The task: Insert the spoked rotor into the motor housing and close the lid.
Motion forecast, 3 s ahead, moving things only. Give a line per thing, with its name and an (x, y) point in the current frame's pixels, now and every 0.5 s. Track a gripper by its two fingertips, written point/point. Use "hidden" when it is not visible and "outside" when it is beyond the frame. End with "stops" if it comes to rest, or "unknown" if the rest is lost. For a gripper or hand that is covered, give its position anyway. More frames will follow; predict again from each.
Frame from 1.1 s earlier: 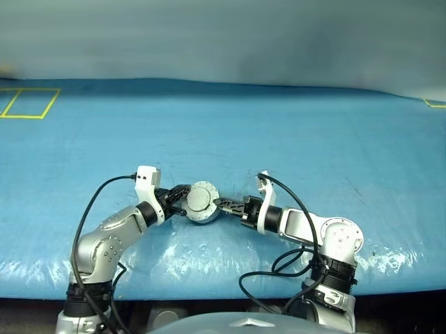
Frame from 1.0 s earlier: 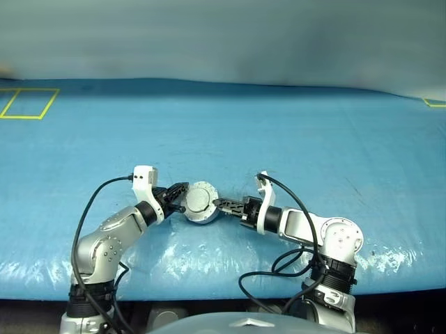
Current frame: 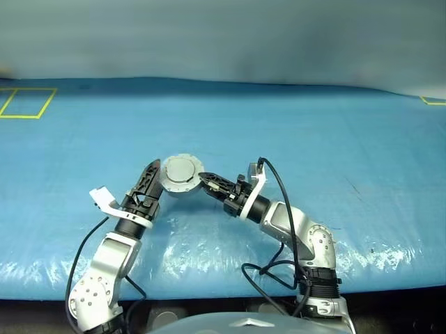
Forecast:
round silver motor housing: (181, 174) (177, 173) (173, 173) (170, 159) (173, 141) (182, 142) (179, 151)
left gripper: (158, 159)/(160, 172) (168, 158)/(167, 173) (171, 156)/(170, 173) (168, 145)/(168, 159) (172, 128)/(172, 141) (183, 127)/(181, 139) (178, 160)/(176, 168)
right gripper: (199, 174)/(199, 182) (194, 172)/(196, 180) (191, 174)/(193, 181) (198, 182)/(209, 180) (213, 196)/(238, 179) (215, 196)/(240, 178) (211, 200)/(236, 182)

